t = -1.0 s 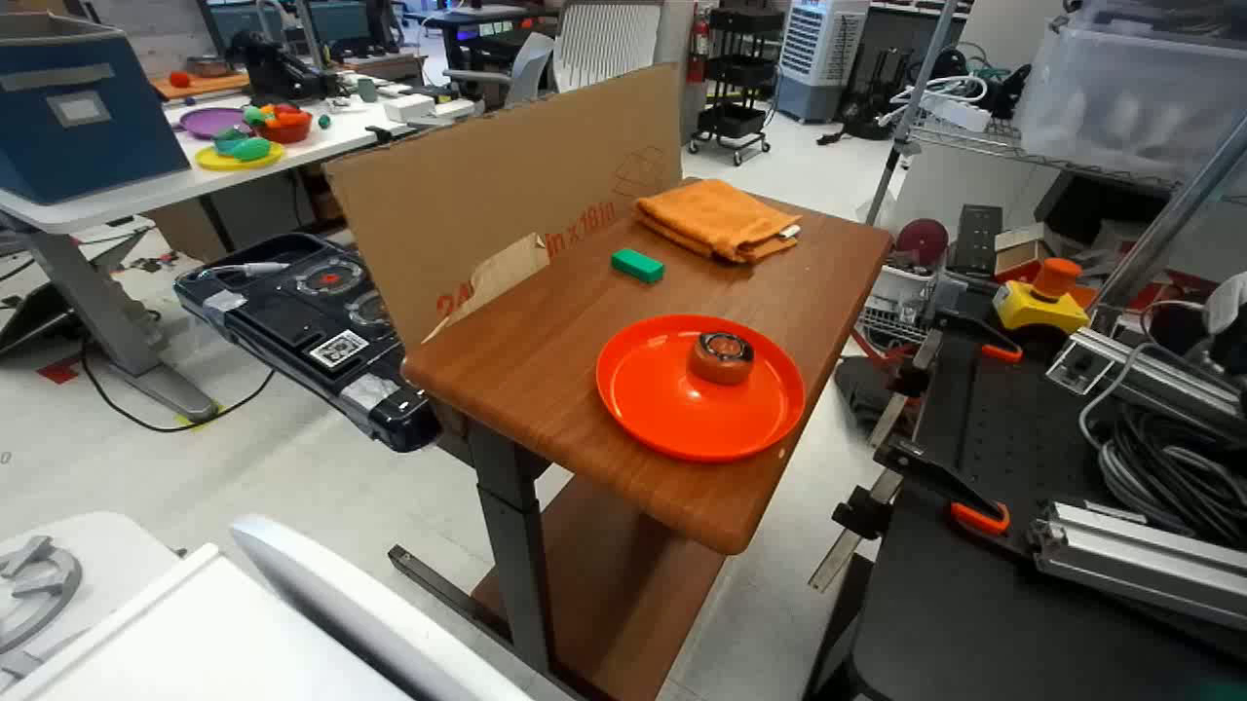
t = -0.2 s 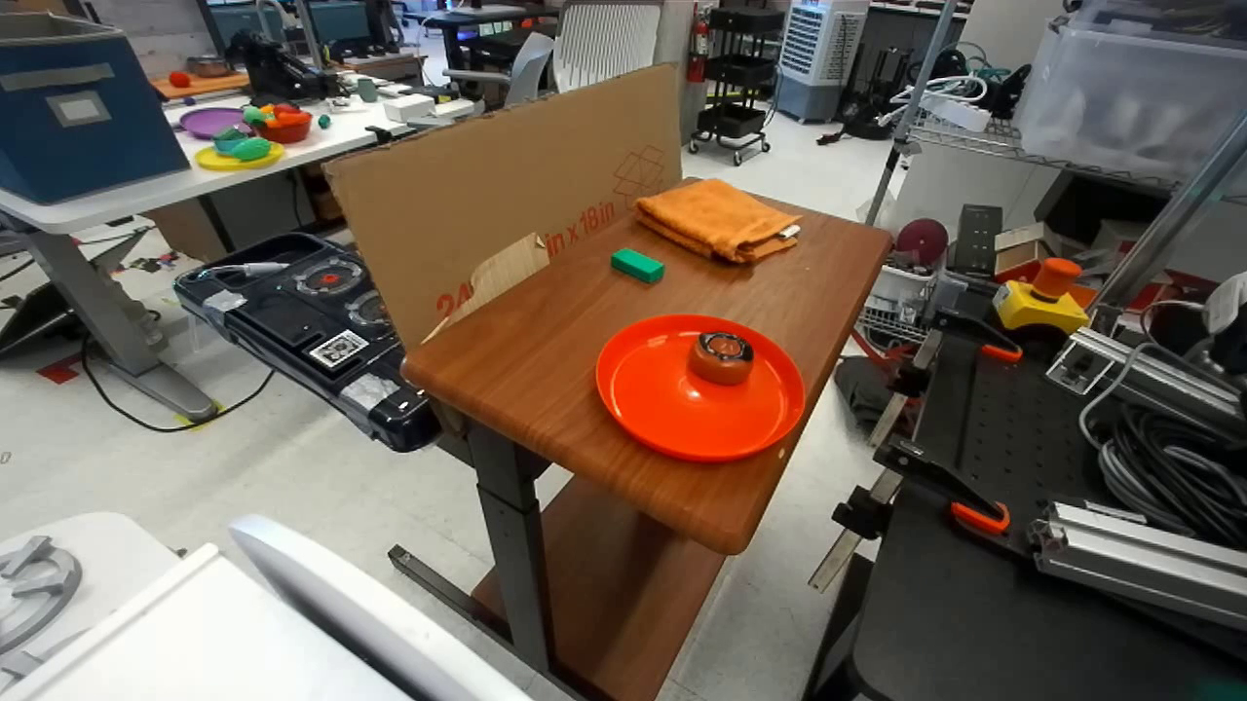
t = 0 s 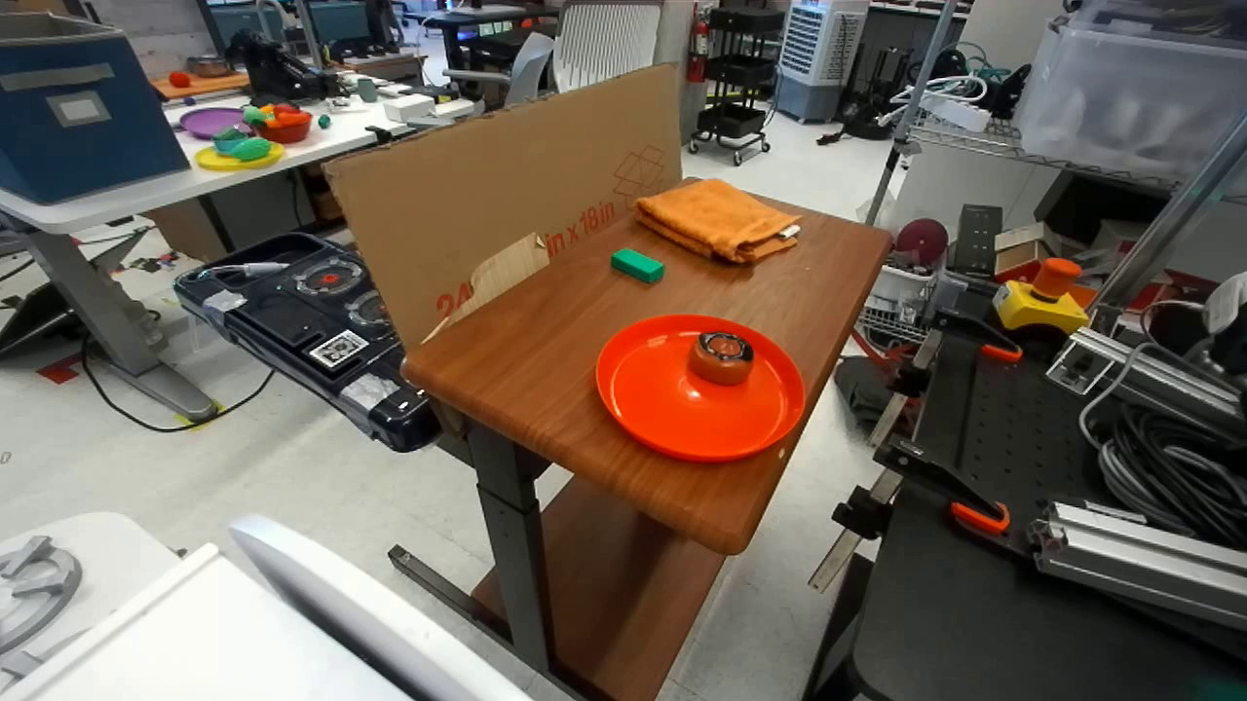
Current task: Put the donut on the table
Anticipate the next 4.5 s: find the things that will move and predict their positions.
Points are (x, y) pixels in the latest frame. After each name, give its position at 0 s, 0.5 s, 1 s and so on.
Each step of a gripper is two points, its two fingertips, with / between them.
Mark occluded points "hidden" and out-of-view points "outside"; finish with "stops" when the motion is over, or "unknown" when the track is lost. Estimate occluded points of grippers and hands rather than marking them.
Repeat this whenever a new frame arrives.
brown frosted donut: (721, 356) (721, 356) (721, 356) (721, 356) (721, 356) (722, 356) (725, 356) (682, 313) (639, 270) (604, 236)
gripper: outside outside (901, 11)/(847, 29) (783, 184)/(731, 227) (747, 273)/(701, 327) (739, 306)/(695, 365) (736, 334)/(706, 378) (720, 321)/(688, 366) (648, 220)/(602, 254) (621, 235)/(576, 264)

